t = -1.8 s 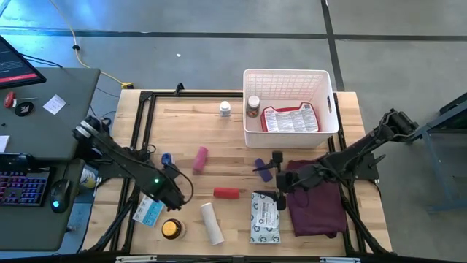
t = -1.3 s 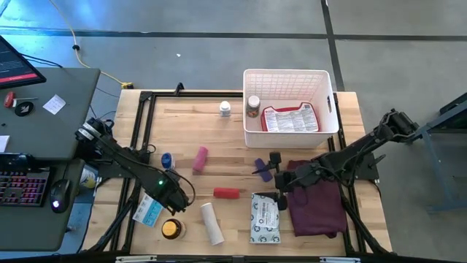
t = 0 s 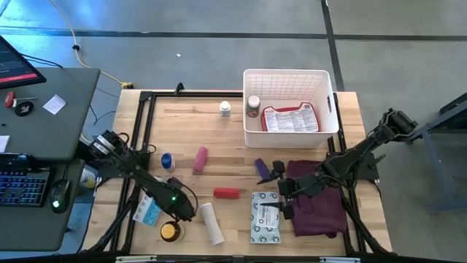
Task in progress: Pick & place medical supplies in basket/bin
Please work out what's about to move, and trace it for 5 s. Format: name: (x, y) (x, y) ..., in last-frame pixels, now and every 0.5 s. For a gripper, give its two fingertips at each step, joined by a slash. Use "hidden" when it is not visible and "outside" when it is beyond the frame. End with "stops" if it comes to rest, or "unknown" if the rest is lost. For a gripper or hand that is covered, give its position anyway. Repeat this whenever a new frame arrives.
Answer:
blue and white box: (152, 202) (150, 202) (151, 202) (151, 202) (150, 205) (150, 207) (167, 198) (186, 191) (187, 191) (192, 190) (198, 193)
robot's left gripper: (154, 194)/(164, 204) (152, 193)/(161, 202) (149, 193)/(157, 203) (157, 194)/(166, 205) (151, 198)/(160, 208) (158, 200)/(166, 211) (176, 187)/(181, 199) (191, 178)/(196, 191) (163, 175)/(169, 187) (166, 177)/(171, 189) (180, 172)/(186, 183)
robot's right gripper: (261, 204)/(257, 185) (261, 204)/(257, 185) (260, 204)/(256, 185) (260, 204)/(257, 185) (260, 204)/(257, 185) (261, 205)/(257, 186) (261, 205)/(257, 186) (256, 203)/(254, 185) (234, 207)/(233, 190) (224, 205)/(221, 189) (227, 187)/(224, 172)

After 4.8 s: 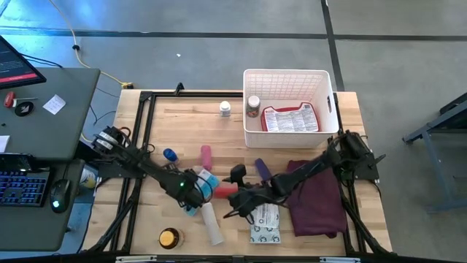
blue and white box: (198, 192) (198, 193) (199, 194) (201, 191) (203, 188) (206, 193) (207, 195) (207, 196) (208, 197) (209, 200) (204, 197)
pink bandage roll: (207, 157) (207, 157) (207, 157) (210, 157) (213, 156) (229, 151) (239, 148) stops
robot's left gripper: (176, 176)/(182, 187) (184, 162)/(191, 173) (183, 157)/(189, 168) (194, 175)/(200, 188) (190, 171)/(196, 182) (199, 166)/(205, 177) stops

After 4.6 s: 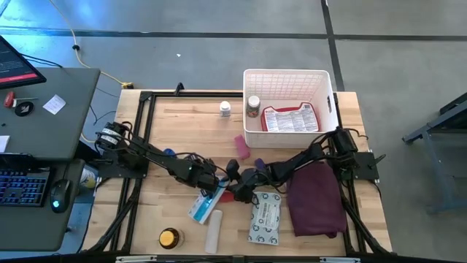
blue and white box: (209, 200) (203, 196) (202, 195) (202, 194) (202, 194) (202, 194) (202, 191) (201, 182) (199, 173) stops
robot's left gripper: (203, 168)/(209, 179) (202, 164)/(208, 175) (202, 163)/(207, 175) (186, 171)/(193, 182) (193, 159)/(200, 169) (193, 162)/(200, 173) (196, 184)/(201, 197) (202, 172)/(208, 183) (200, 159)/(205, 171) (187, 157)/(194, 168) (205, 155)/(212, 166)
robot's right gripper: (224, 189)/(220, 182) (224, 185)/(222, 181) (226, 182)/(226, 180) (224, 188)/(221, 182) (223, 187)/(221, 181) (225, 182)/(224, 176) (223, 194)/(221, 189) (225, 192)/(224, 186) (227, 176)/(226, 171) (226, 180)/(224, 175) (225, 174)/(223, 169)

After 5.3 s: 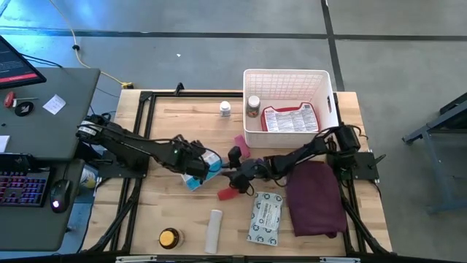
blue and white box: (202, 170) (204, 173) (205, 173) (205, 173) (211, 177) (211, 178) (212, 177) (214, 177) (216, 177) stops
robot's left gripper: (192, 147)/(199, 158) (189, 155)/(196, 165) (194, 155)/(201, 165) (194, 158)/(201, 168) (193, 157)/(200, 167) (194, 157)/(201, 167) (201, 161)/(207, 172) (202, 162)/(209, 172) (200, 161)/(207, 171) (201, 161)/(208, 172) (206, 163)/(210, 170)
robot's right gripper: (222, 174)/(220, 169) (219, 176)/(217, 170) (222, 177)/(219, 170) (222, 178)/(219, 171) (221, 174)/(217, 166) (225, 181)/(221, 172) stops

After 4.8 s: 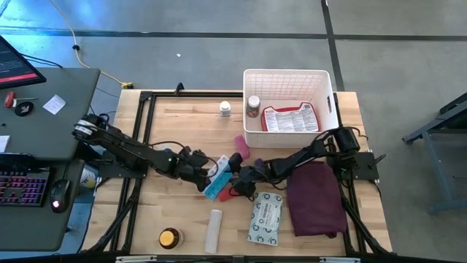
blue and white box: (217, 177) (220, 176) (221, 177) (220, 176) (220, 176) (220, 177) (230, 162) (255, 116) (272, 94) (287, 80) (290, 87)
robot's left gripper: (204, 162)/(209, 169) (207, 166)/(211, 171) (206, 167)/(210, 172) (207, 166)/(210, 172) (208, 167)/(212, 173) (209, 161)/(213, 167) (207, 154)/(211, 162) (226, 171)/(228, 180) (235, 168)/(236, 176) (235, 162)/(235, 171) (233, 148)/(232, 156)
robot's right gripper: (229, 181)/(224, 172) (229, 181)/(225, 172) (229, 180)/(225, 171) (226, 177)/(222, 168) (225, 177)/(222, 170) (225, 177)/(223, 173) (233, 163)/(232, 159) (265, 114)/(268, 108) (284, 89)/(286, 83) (292, 86)/(293, 80) (298, 92)/(299, 86)

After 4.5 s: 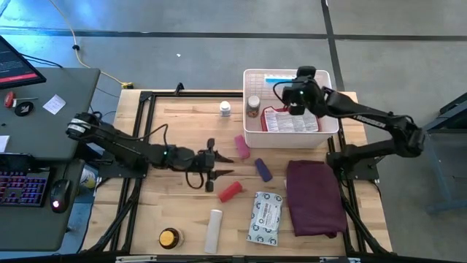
blue and white box: (287, 80) (290, 87) (293, 93) (296, 98) stops
robot's left gripper: (235, 162)/(235, 171) (233, 148)/(232, 156) (233, 149)/(232, 157) (232, 149)/(232, 157) (232, 150)/(232, 158) (232, 147)/(232, 155) (232, 147)/(232, 155) (233, 154)/(232, 162) (233, 147)/(232, 156) (229, 145)/(229, 154) (228, 149)/(226, 159)
robot's right gripper: (292, 86)/(293, 80) (298, 92)/(299, 86) (295, 100)/(296, 93) (298, 101)/(299, 92) (303, 96)/(304, 86) (301, 90)/(306, 80) (293, 108)/(299, 96) (278, 149)/(280, 136) (278, 185)/(279, 171) (278, 191)/(282, 180) (270, 189)/(274, 178)

